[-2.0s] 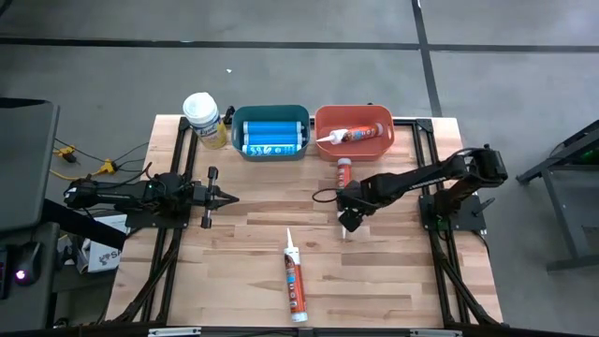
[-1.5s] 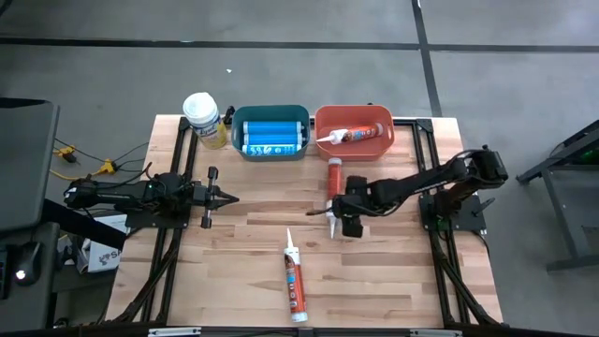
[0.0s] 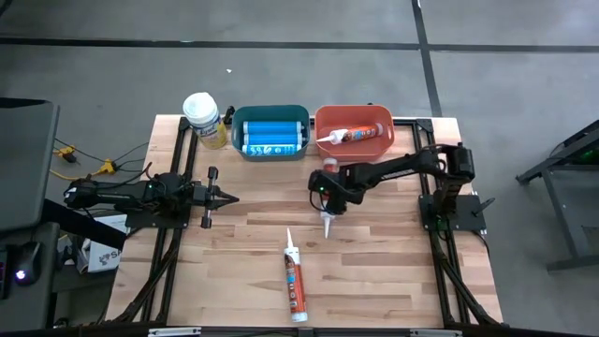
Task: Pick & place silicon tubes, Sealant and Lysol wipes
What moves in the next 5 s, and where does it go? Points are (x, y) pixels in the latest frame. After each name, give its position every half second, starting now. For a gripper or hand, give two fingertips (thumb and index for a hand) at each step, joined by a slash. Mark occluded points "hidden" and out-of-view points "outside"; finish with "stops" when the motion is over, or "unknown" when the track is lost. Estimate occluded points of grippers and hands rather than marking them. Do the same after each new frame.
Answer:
orange sealant tube with white nozzle: (328, 195) (325, 201) (326, 213) (326, 211) (326, 210) (327, 207) (328, 198) (331, 177) (343, 150) (352, 128) (353, 121)
robot's right gripper: (334, 194)/(320, 189) (328, 208)/(318, 196) (324, 222)/(322, 208) (322, 221)/(324, 207) (322, 219)/(324, 207) (323, 215)/(324, 204) (323, 206)/(325, 194) (325, 184)/(328, 172) (335, 158)/(338, 145) (346, 133)/(348, 121) (346, 123)/(348, 112)

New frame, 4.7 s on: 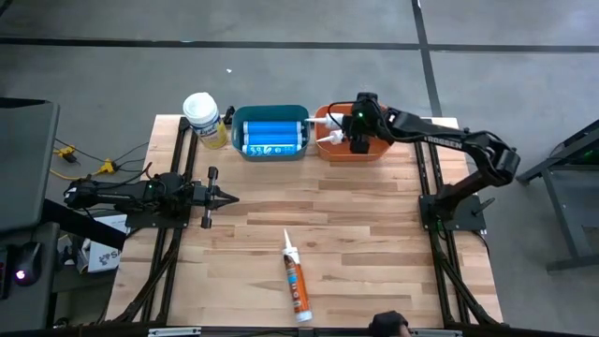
hand on the right: (400, 335)/(402, 326) (400, 334)/(401, 318) (400, 332)/(399, 310) (397, 332)/(397, 311) (394, 334)/(395, 318) outside outside outside outside outside outside
robot's right gripper: (348, 127)/(350, 115) (347, 123)/(349, 111) (347, 122)/(348, 110) (346, 122)/(348, 107) (344, 124)/(346, 109) (339, 136)/(346, 122) (331, 170)/(338, 156) (336, 197)/(346, 187) (327, 229)/(339, 223) (315, 254)/(327, 249) (295, 261)/(310, 254)

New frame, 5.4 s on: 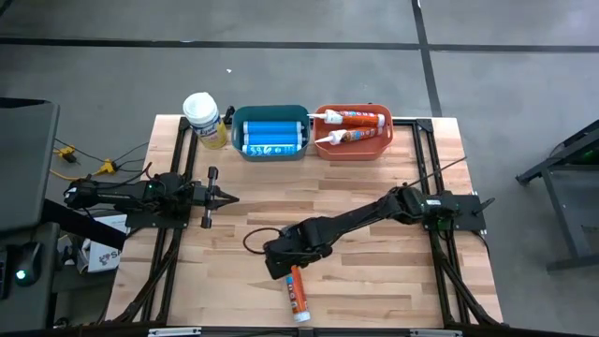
orange sealant tube with white nozzle: (293, 278) (293, 278) (293, 278) (293, 278) (293, 278) (294, 279) (308, 279) (320, 263) (318, 256) (315, 248) (309, 240)
robot's right gripper: (287, 270)/(302, 264) (289, 279)/(304, 271) (287, 279)/(302, 271) (285, 282)/(299, 273) (285, 280)/(299, 271) (286, 280)/(301, 273) (302, 276)/(315, 269) (313, 259)/(322, 249) (314, 253)/(321, 241) (304, 247)/(311, 237) (302, 245)/(309, 235)

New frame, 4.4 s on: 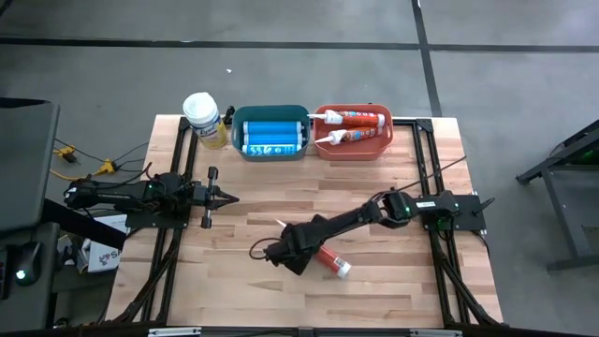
orange sealant tube with white nozzle: (316, 250) (310, 241) (304, 233) (312, 212) (318, 197) (319, 192) (321, 193) (335, 187) (341, 178) (341, 164) (343, 149)
robot's right gripper: (305, 248)/(313, 237) (302, 246)/(309, 236) (294, 234)/(301, 224) (303, 211)/(312, 201) (312, 192)/(320, 181) (304, 191)/(312, 180) (303, 196)/(311, 186) (321, 188)/(328, 177) (331, 182)/(336, 170) (330, 168)/(334, 156) (332, 154)/(335, 142)

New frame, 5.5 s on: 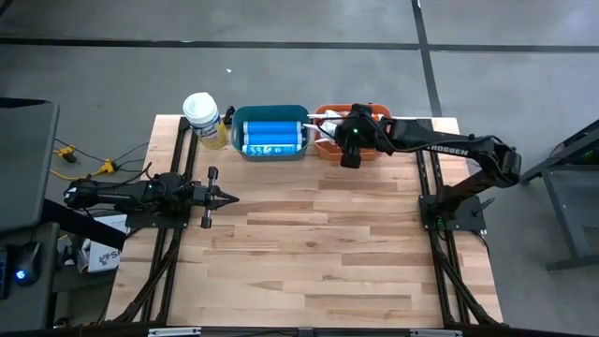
robot's right gripper: (338, 140)/(341, 128) (342, 131)/(342, 119) (343, 134)/(344, 120) (347, 131)/(349, 117) (349, 142)/(351, 128) (348, 143)/(352, 128) (348, 146)/(355, 127) (341, 165)/(347, 146) (340, 194)/(342, 183) (355, 193)/(355, 193) (367, 185)/(367, 185)

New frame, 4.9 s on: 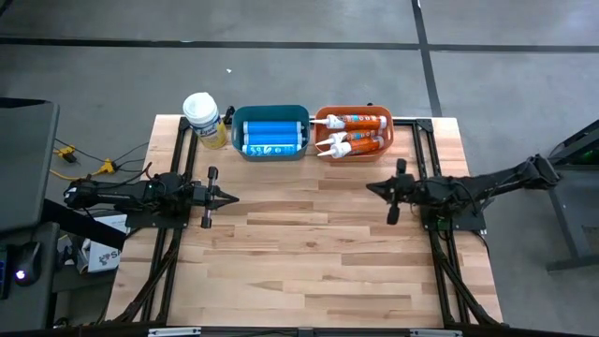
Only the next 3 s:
robot's right gripper: (365, 186)/(365, 186) (369, 187)/(369, 187) (372, 185)/(372, 185) (378, 183)/(378, 183) stops

